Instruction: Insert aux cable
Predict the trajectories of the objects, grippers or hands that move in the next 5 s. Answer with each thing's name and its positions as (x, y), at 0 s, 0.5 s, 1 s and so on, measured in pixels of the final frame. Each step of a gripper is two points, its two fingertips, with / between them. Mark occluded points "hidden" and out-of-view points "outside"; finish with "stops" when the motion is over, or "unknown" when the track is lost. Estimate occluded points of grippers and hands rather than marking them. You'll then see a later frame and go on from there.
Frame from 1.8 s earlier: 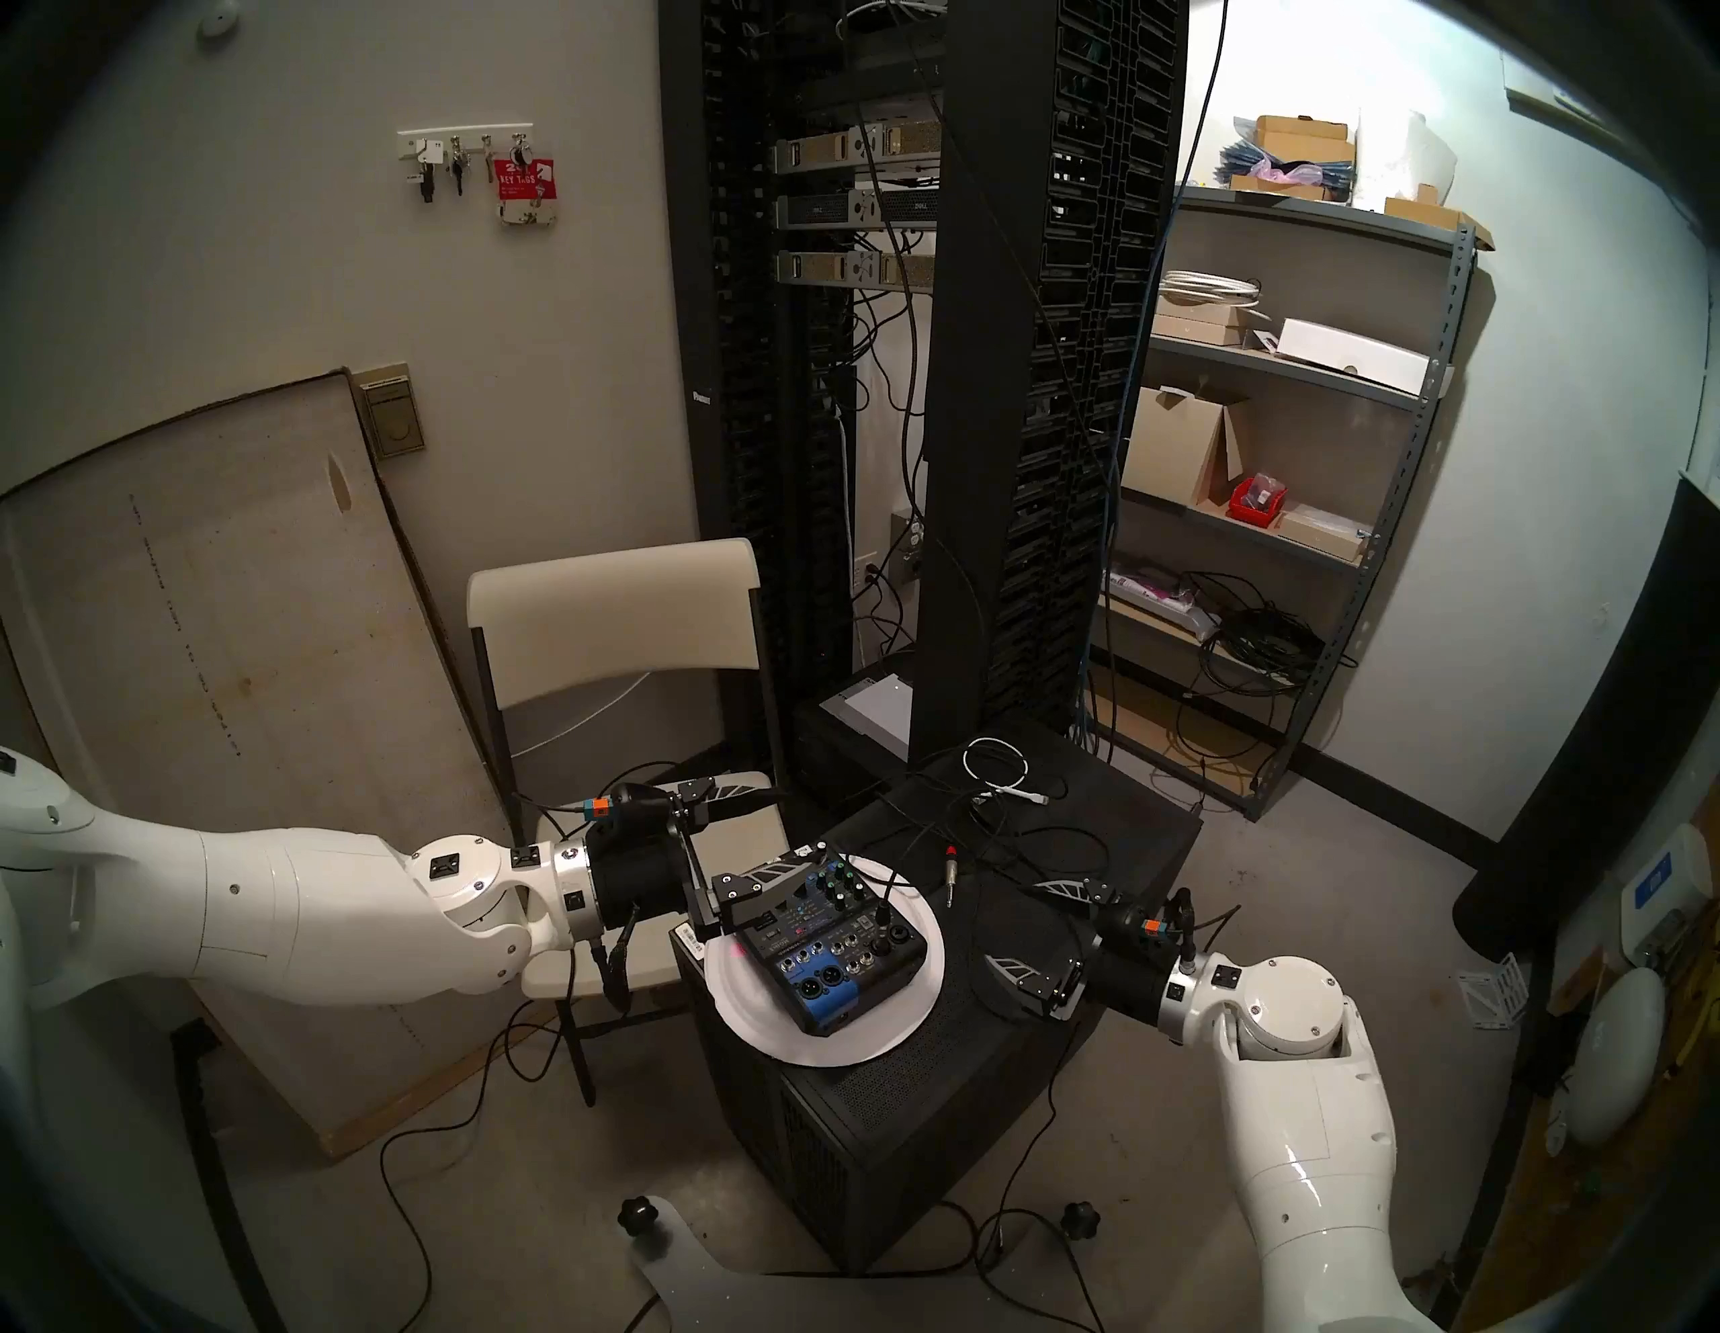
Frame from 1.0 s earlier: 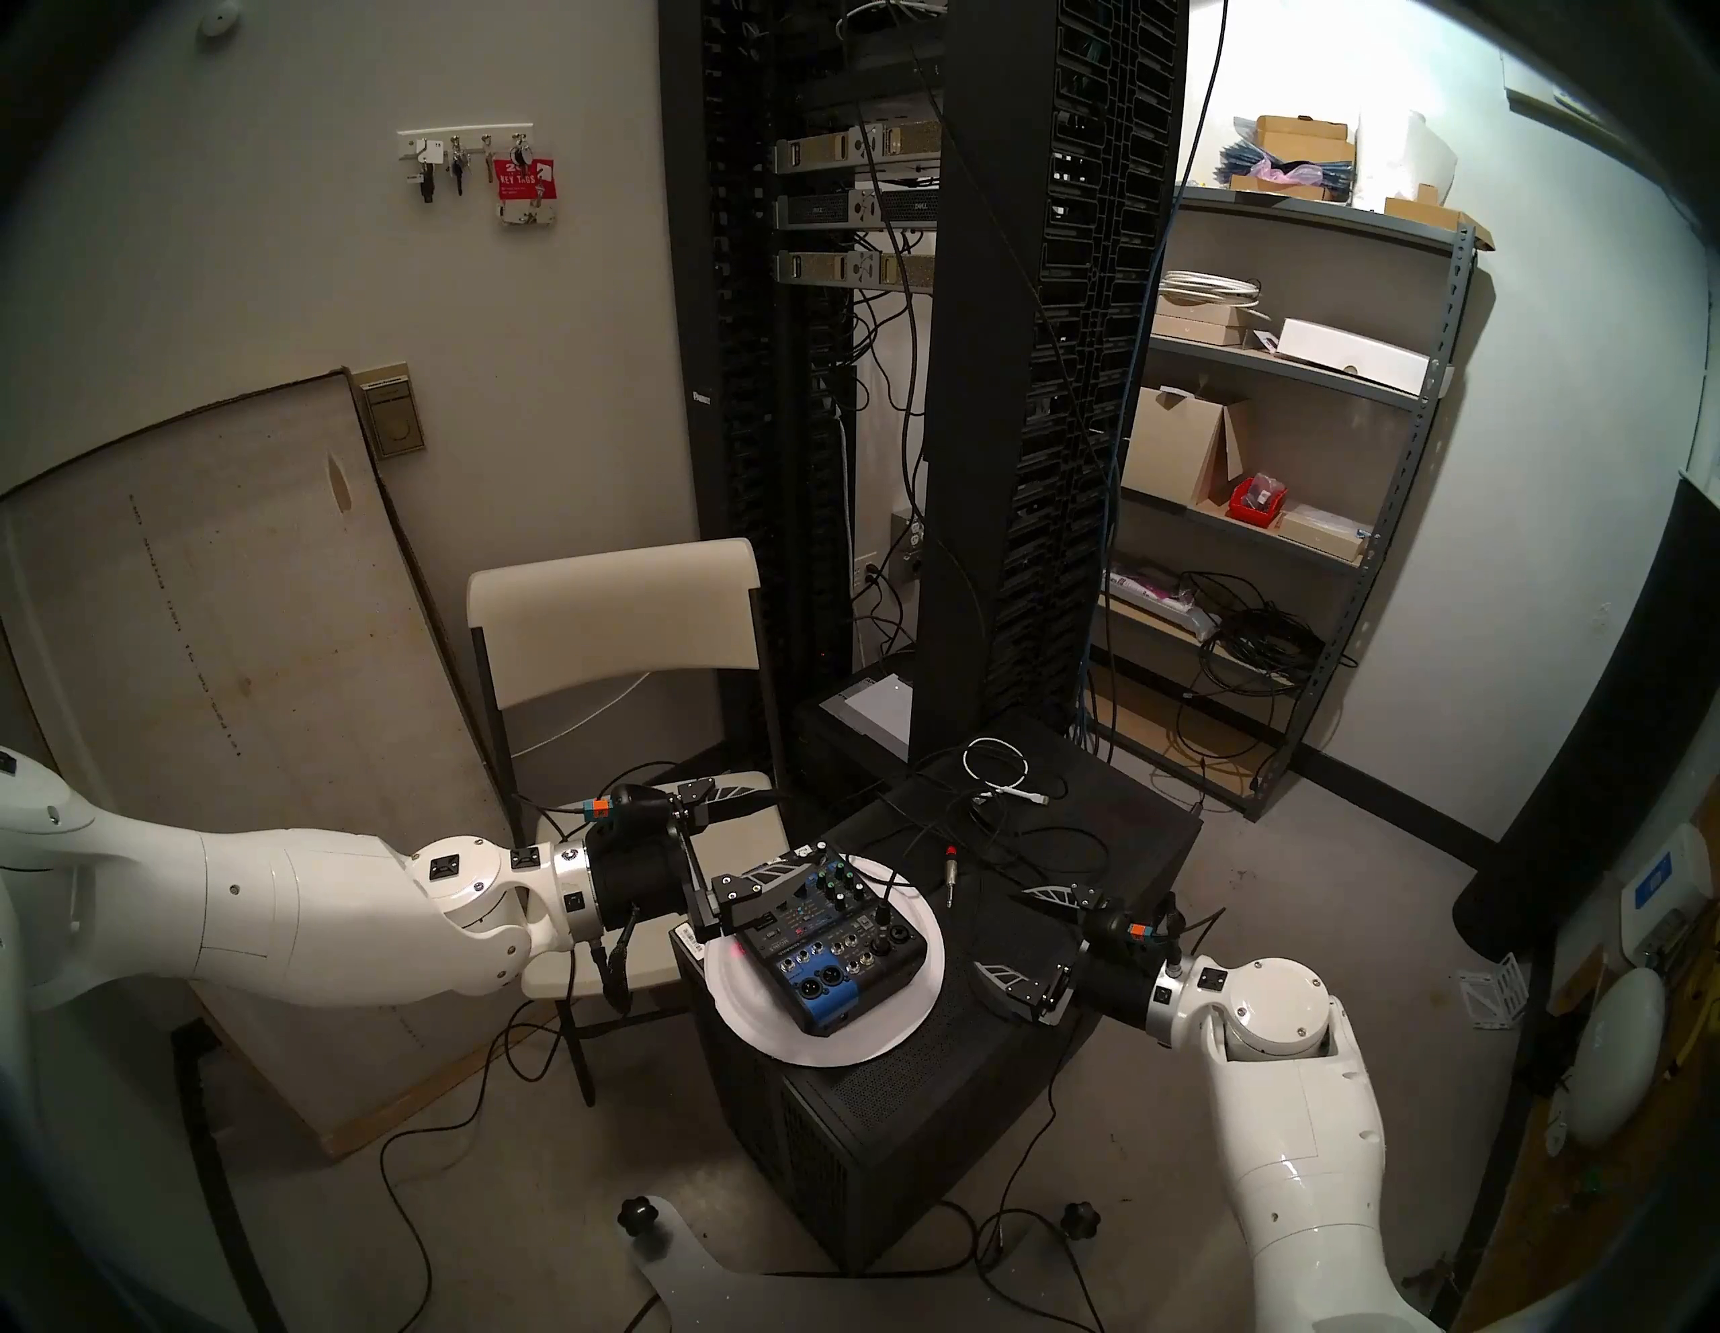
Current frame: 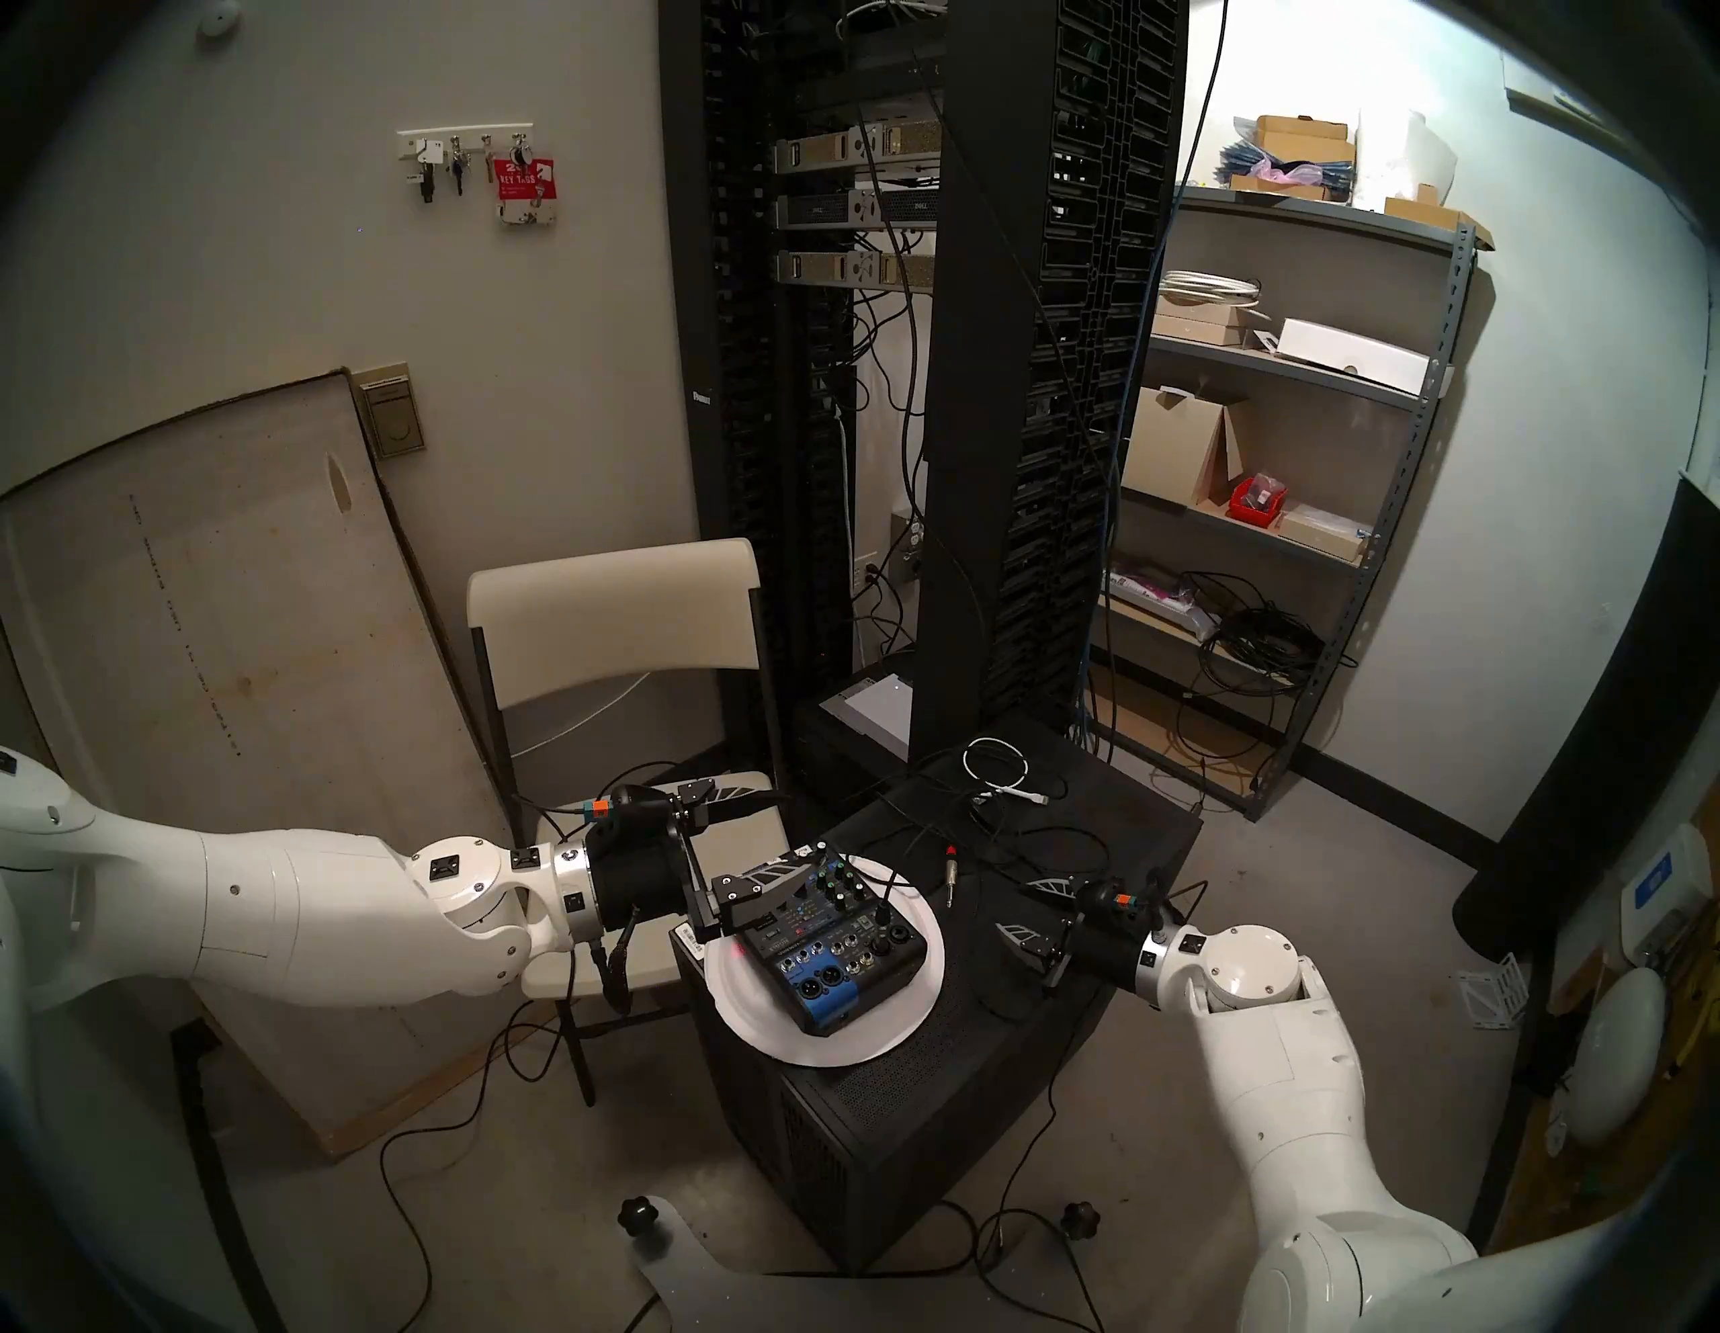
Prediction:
robot's right gripper: (1018, 879)/(985, 922) (1004, 872)/(981, 904) (995, 860)/(975, 890) (971, 858)/(949, 895) (965, 869)/(939, 915) (961, 861)/(935, 906) (965, 861)/(942, 899) (978, 862)/(957, 893) (982, 867)/(968, 888) (974, 853)/(955, 881) (973, 874)/(955, 899)

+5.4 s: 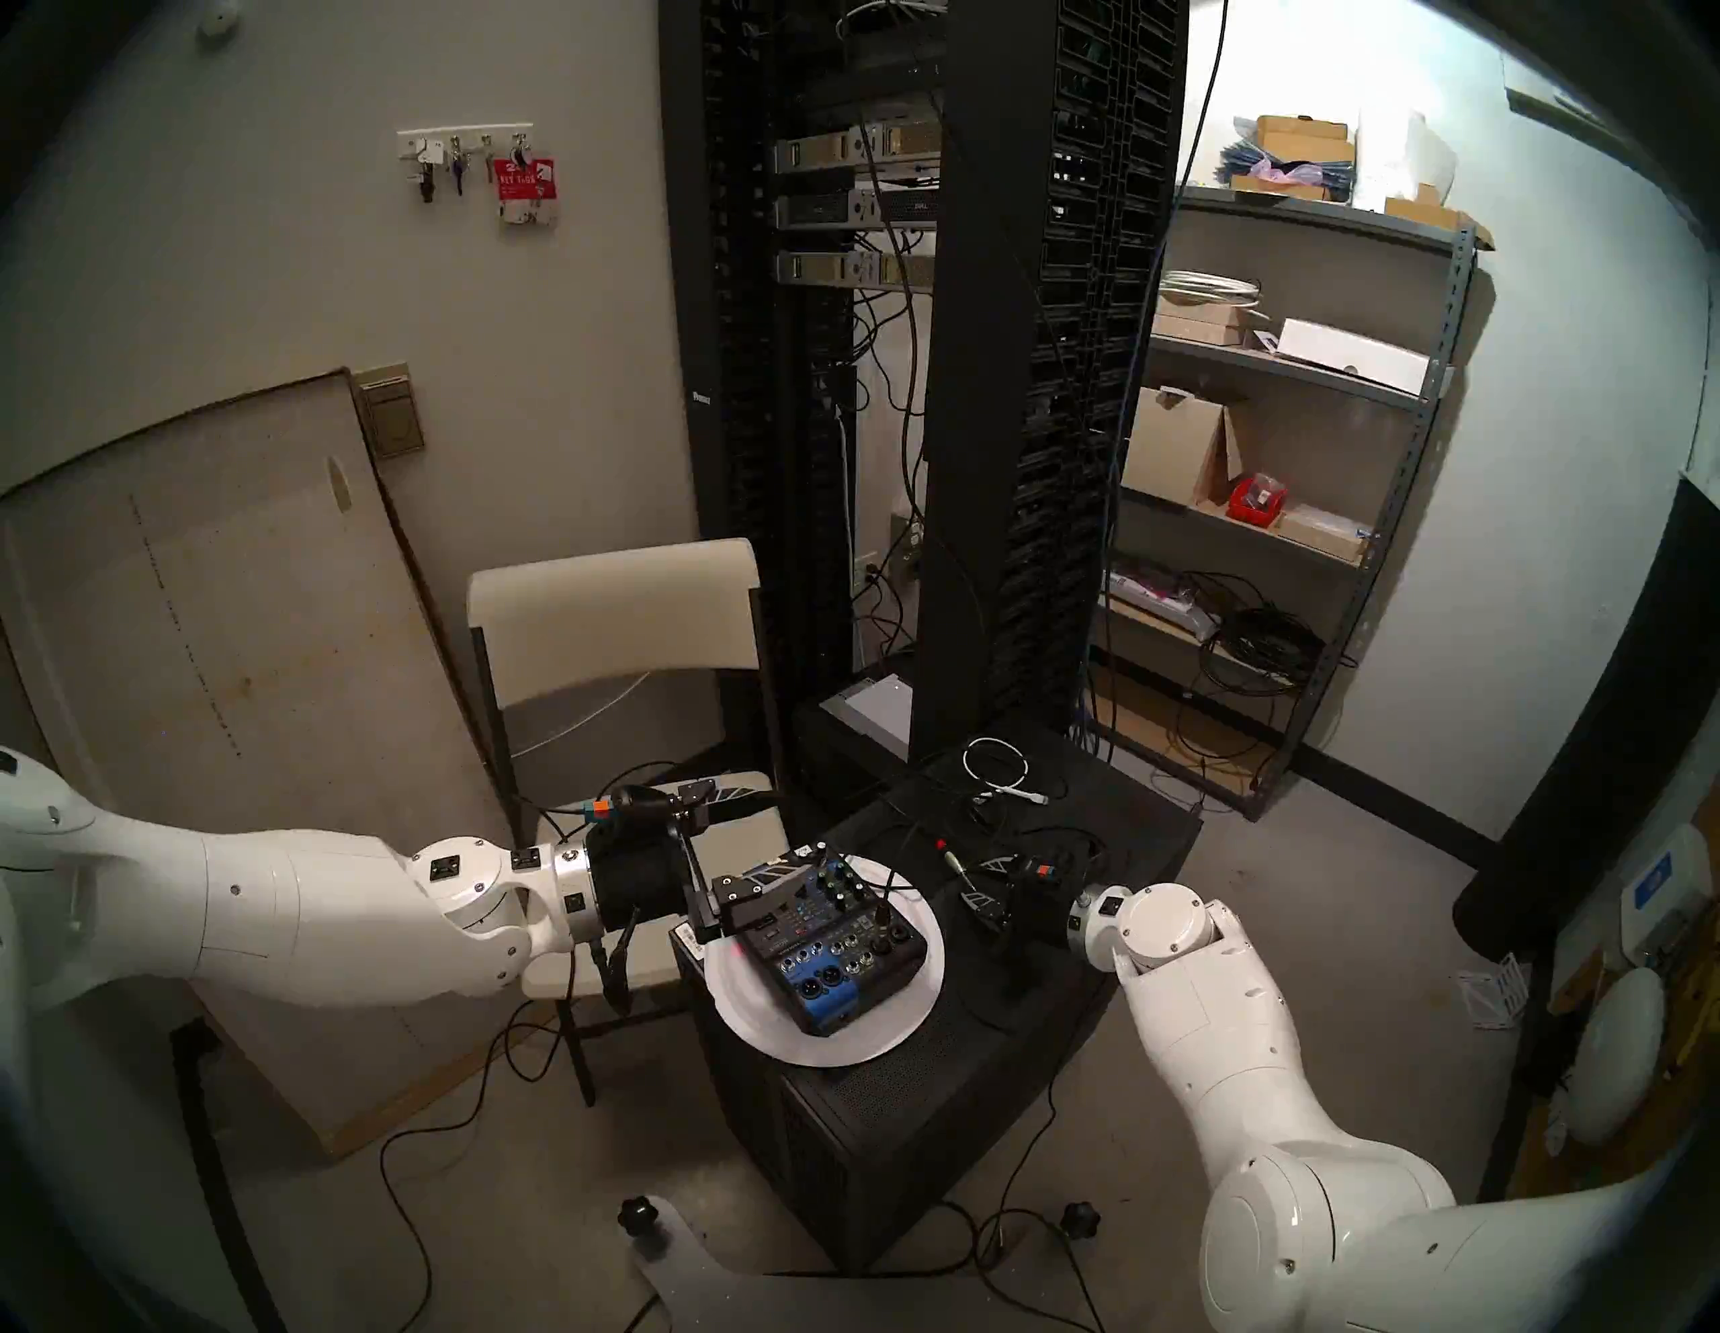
aux cable with red-collared metal plug: (954, 860) (954, 860) (954, 860) (954, 860) (950, 859) (946, 857) (957, 843) (967, 828) (973, 809) (963, 811) (940, 836)
robot's right gripper: (973, 864)/(956, 888) (971, 864)/(955, 886) (970, 864)/(955, 885) (971, 865)/(956, 886) (971, 868)/(959, 885) (969, 871)/(968, 873) (980, 861)/(978, 863) (994, 844)/(992, 846) (1009, 824)/(1008, 826) (997, 830)/(996, 832) (976, 861)/(974, 864)

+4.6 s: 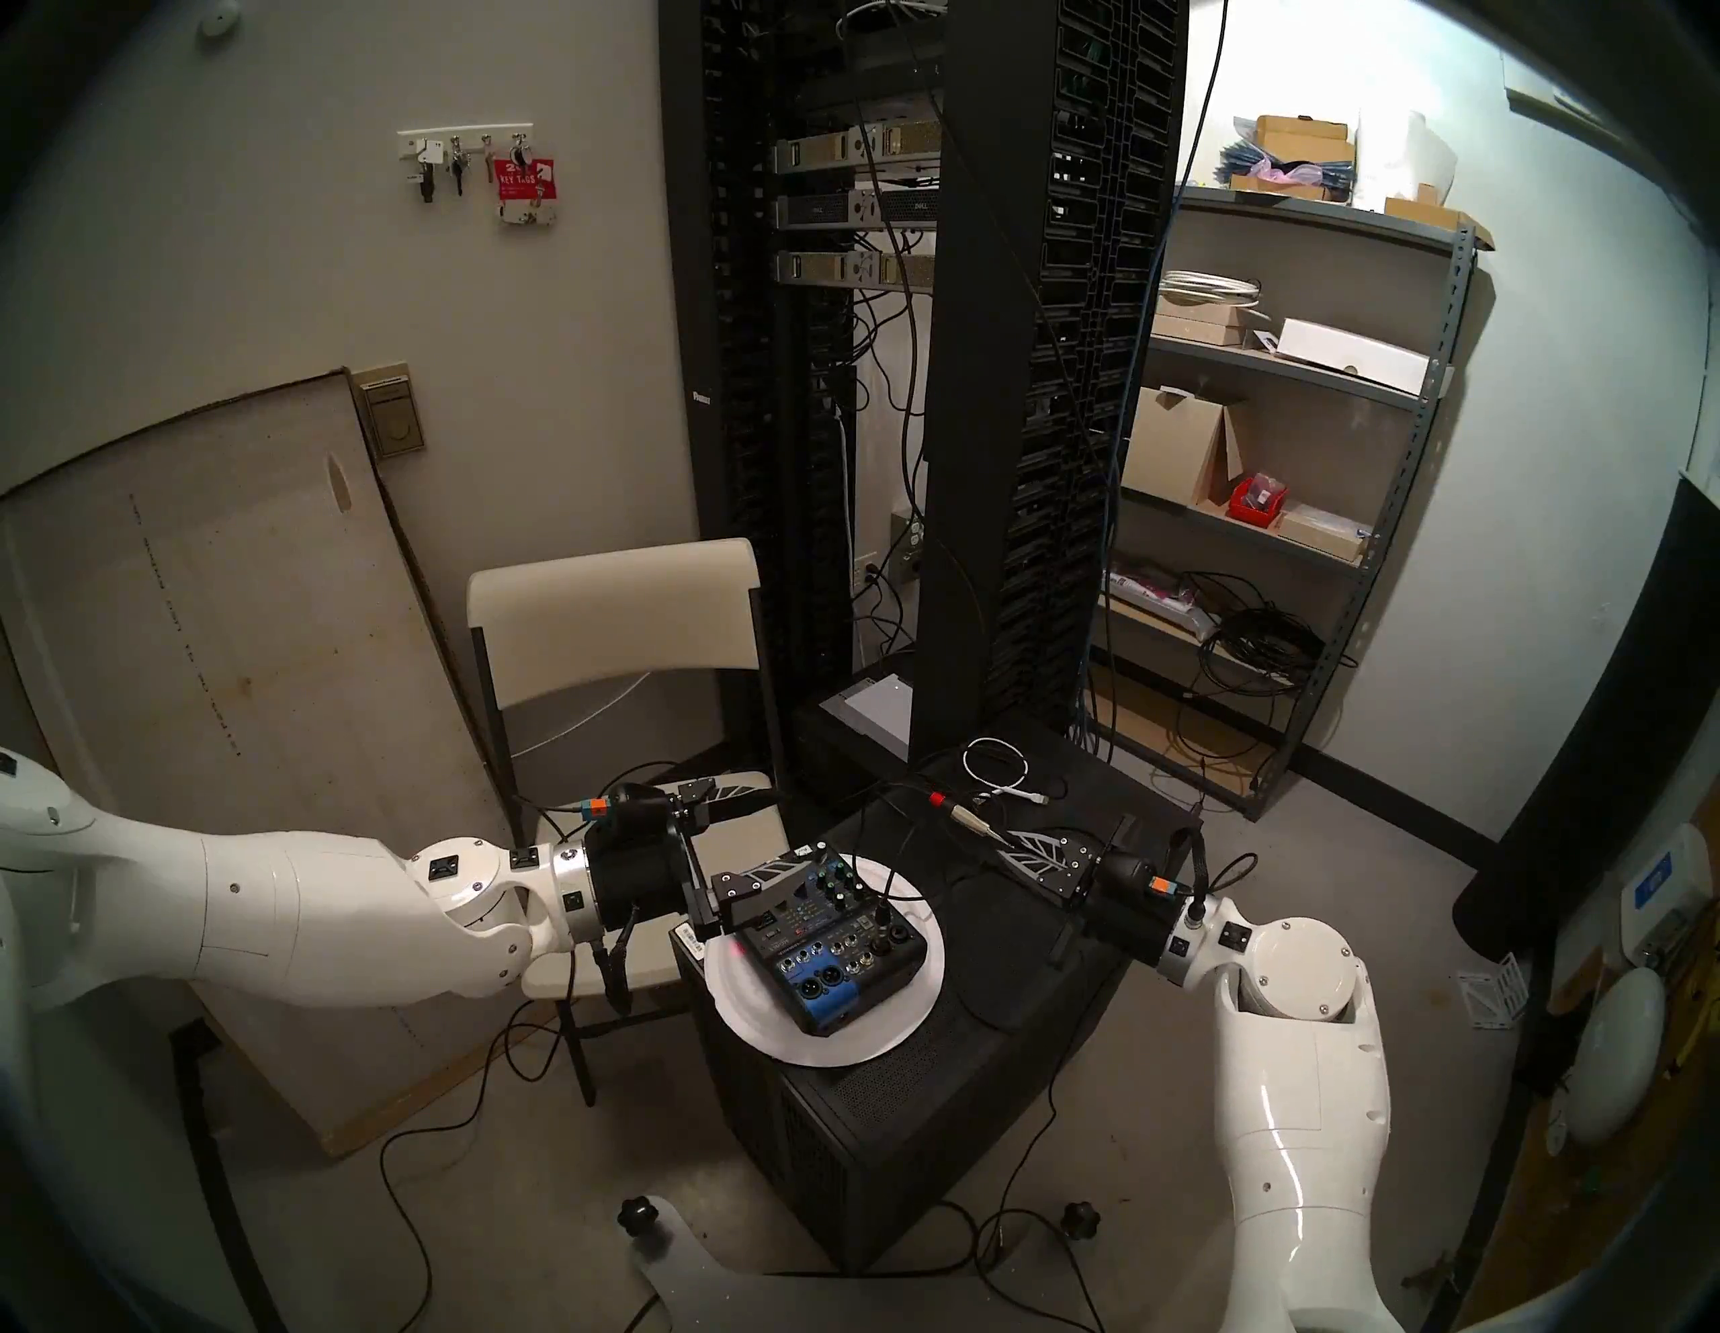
aux cable with red-collared metal plug: (959, 814) (935, 841) (916, 844) (898, 847) (887, 844) (876, 844) (866, 846) (857, 847) (849, 846) stops
robot's left gripper: (785, 793)/(818, 849) (783, 799)/(811, 836) (785, 815)/(799, 835) (805, 826)/(812, 837) (804, 830)/(806, 828) (824, 836)/(821, 827) (836, 838)/(837, 826) (840, 833)/(844, 819) (847, 829)/(850, 813) stops
robot's right gripper: (994, 837)/(992, 840) (972, 862)/(970, 865) (951, 871)/(950, 874) (933, 866)/(932, 869) (925, 865)/(923, 868) (915, 865)/(914, 868) (907, 865)/(906, 868) (894, 866)/(892, 869) (888, 867)/(886, 870) (878, 867)/(877, 870) (873, 868)/(872, 870)

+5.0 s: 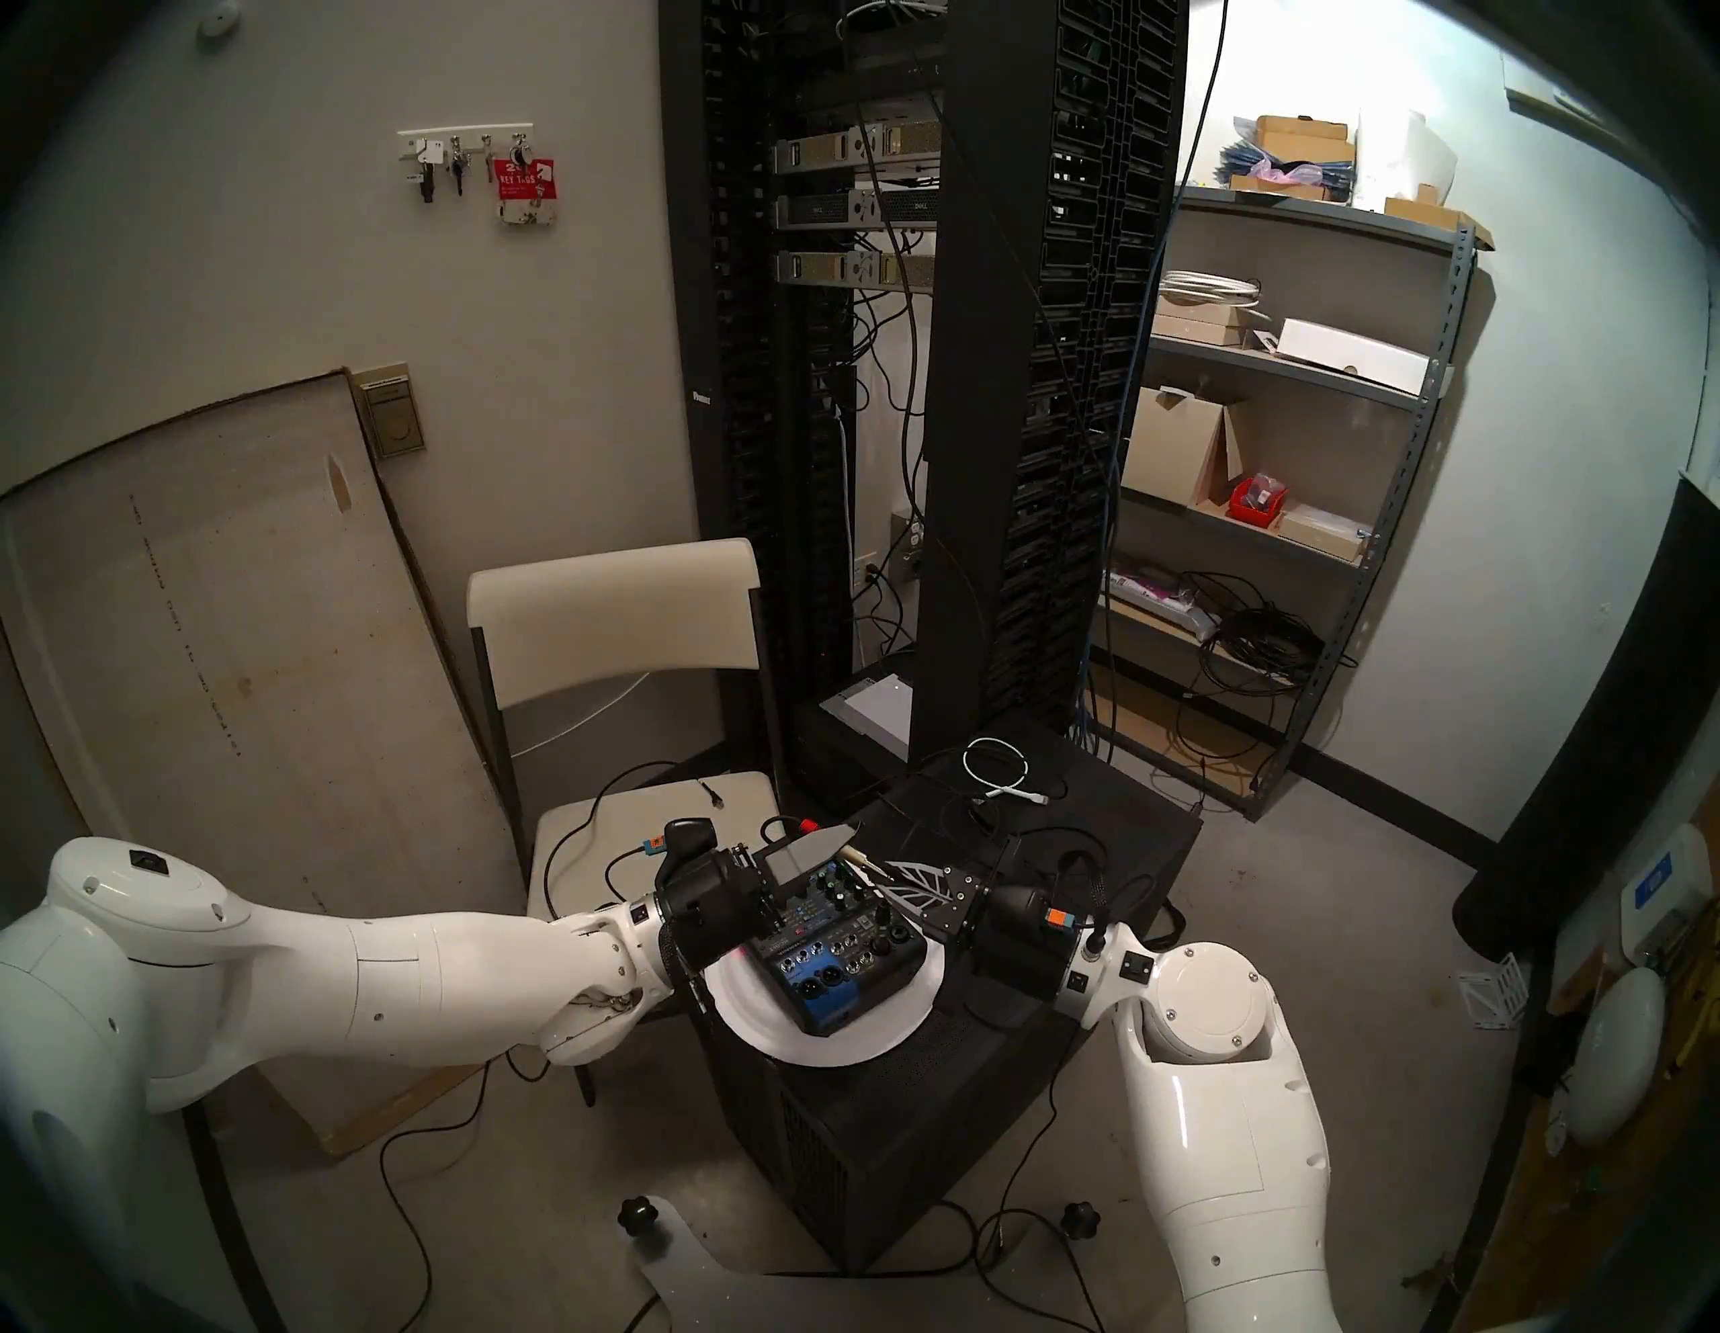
aux cable with red-collared metal plug: (836, 844) (834, 844) (831, 844) (830, 847) (829, 847) (808, 825) (814, 813) (829, 816) (842, 826) (847, 840) (849, 852)
robot's left gripper: (854, 829)/(856, 822) (847, 828)/(851, 821) (842, 822)/(845, 818) (842, 824)/(843, 823) (842, 822)/(843, 821) (809, 786)/(810, 785) (820, 783)/(821, 784) (839, 786)/(842, 789) (855, 807)/(857, 811) (865, 826)/(868, 831) (864, 835)/(867, 842)
robot's right gripper: (873, 868)/(872, 870) (875, 870)/(874, 873) (876, 875)/(875, 878) (869, 887)/(868, 889) (867, 891)/(860, 905) (883, 899)/(871, 925) (905, 894)/(893, 919) (911, 893)/(899, 917) stops

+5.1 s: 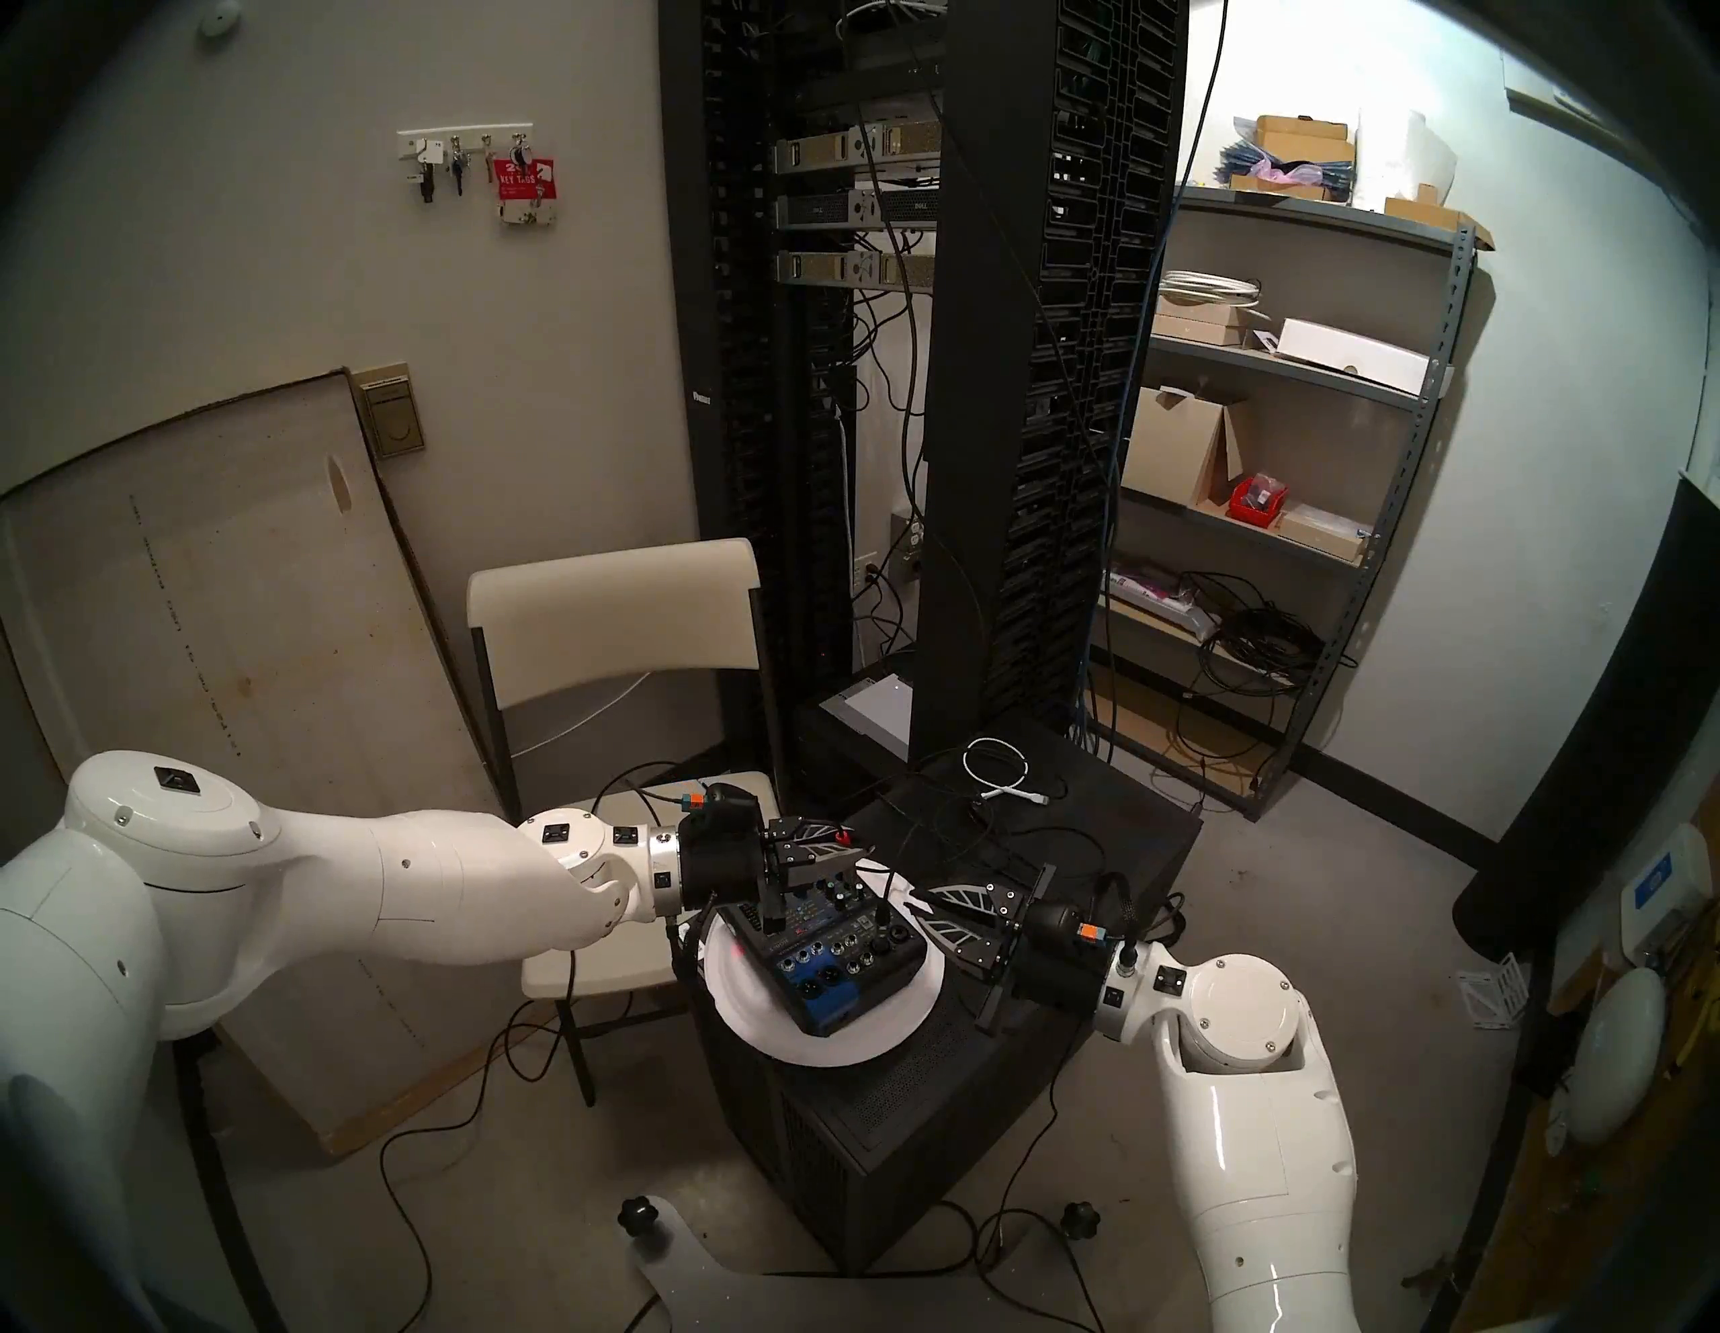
aux cable with red-collared metal plug: (849, 855) (854, 853) (857, 854) (856, 861) (855, 867) (863, 869) (872, 871) (882, 873) (891, 877) (900, 882) (903, 885)
robot's left gripper: (865, 837)/(868, 844) (874, 834)/(876, 841) (880, 839)/(881, 846) (898, 847)/(899, 854) (881, 855)/(883, 862) (880, 846)/(882, 853) (896, 857)/(897, 864) (905, 865)/(906, 872) (916, 860)/(917, 867) (921, 868)/(922, 875) (928, 875)/(928, 882)

